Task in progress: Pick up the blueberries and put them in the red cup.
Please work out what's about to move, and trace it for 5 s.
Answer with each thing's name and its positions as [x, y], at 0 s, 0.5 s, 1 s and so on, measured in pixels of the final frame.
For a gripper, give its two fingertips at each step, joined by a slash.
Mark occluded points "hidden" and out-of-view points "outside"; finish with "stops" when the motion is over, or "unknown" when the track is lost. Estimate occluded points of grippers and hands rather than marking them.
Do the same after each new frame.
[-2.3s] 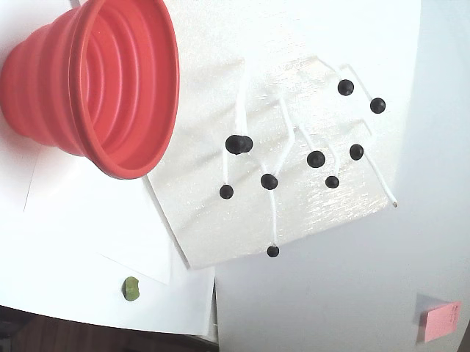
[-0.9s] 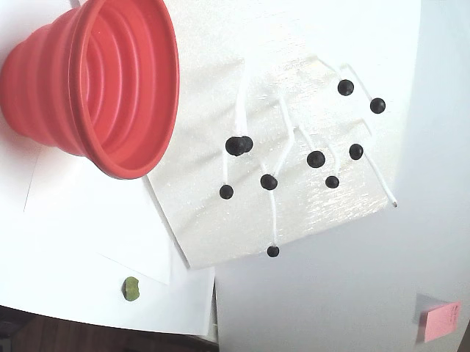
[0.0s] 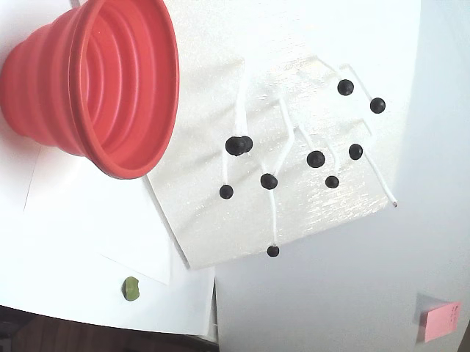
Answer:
black gripper with pink fingertips: outside outside outside [424, 332]/[417, 349] [397, 306]/[394, 326] [366, 272]/[370, 293] [336, 246]/[346, 270] [306, 225]/[321, 249] [274, 209]/[293, 230] [242, 193]/[265, 212] [224, 175]/[251, 194]

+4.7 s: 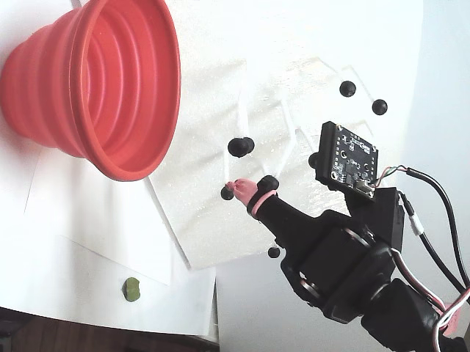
black gripper with pink fingertips: [229, 186]/[253, 205] [221, 167]/[249, 186] [213, 148]/[245, 168] [207, 138]/[241, 158] [212, 129]/[247, 147] [209, 133]/[242, 147] [210, 135]/[239, 148] [212, 136]/[237, 149] [208, 136]/[234, 148] [191, 135]/[219, 148] [161, 125]/[194, 139]

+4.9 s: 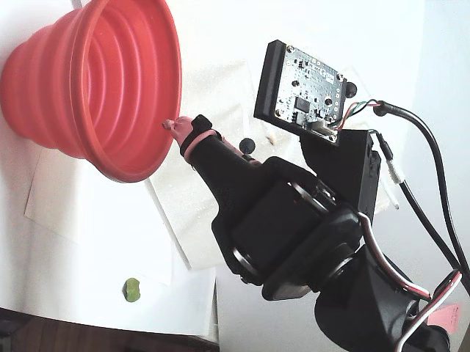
black gripper with pink fingertips: [167, 125]/[198, 139] [138, 128]/[178, 141] [139, 122]/[182, 138] [190, 128]/[224, 151] [218, 154]/[246, 176] [248, 178]/[272, 199] [281, 200]/[301, 222] [297, 212]/[315, 234] [286, 219]/[305, 239] [278, 210]/[299, 228] [272, 194]/[293, 213]

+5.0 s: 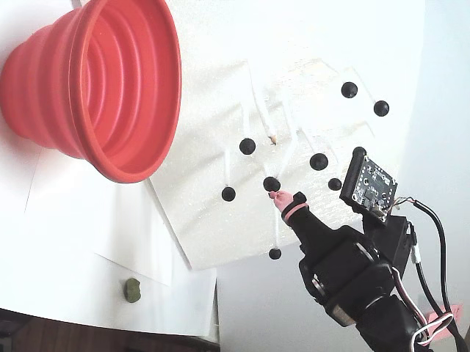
black gripper with pink fingertips: [272, 194]/[293, 213] [273, 186]/[295, 204] [264, 183]/[287, 199] [259, 178]/[283, 195] [258, 173]/[282, 190] [263, 166]/[285, 185] [254, 170]/[279, 187] [254, 173]/[275, 188] [254, 172]/[273, 187] [239, 180]/[260, 194] [238, 178]/[259, 192]

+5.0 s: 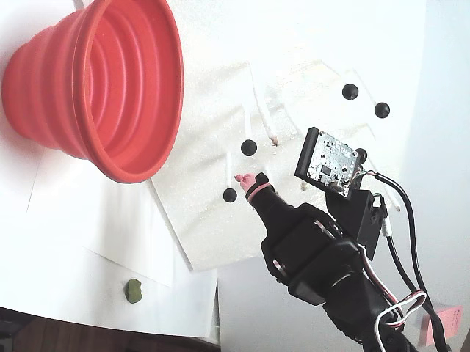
black gripper with pink fingertips: [238, 177]/[259, 191] [223, 172]/[245, 187] [204, 164]/[229, 179] [176, 152]/[205, 166] [176, 113]/[204, 133] [168, 98]/[205, 125] [182, 121]/[214, 146] [208, 152]/[236, 176] [229, 170]/[255, 194] [249, 189]/[274, 212] [241, 200]/[266, 220]

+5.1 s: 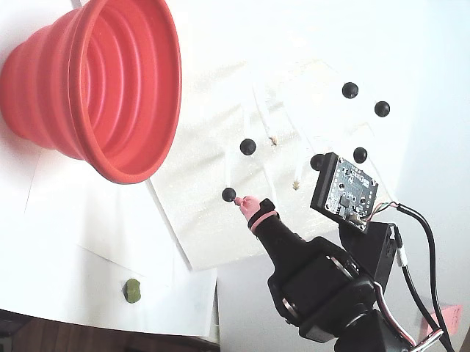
black gripper with pink fingertips: [238, 201]/[264, 221] [242, 183]/[267, 202] [237, 167]/[263, 184] [241, 160]/[267, 173] [236, 152]/[263, 163] [231, 144]/[259, 156] [231, 135]/[259, 148] [227, 135]/[255, 147] [230, 137]/[256, 149] [232, 136]/[257, 149] [222, 139]/[248, 150]

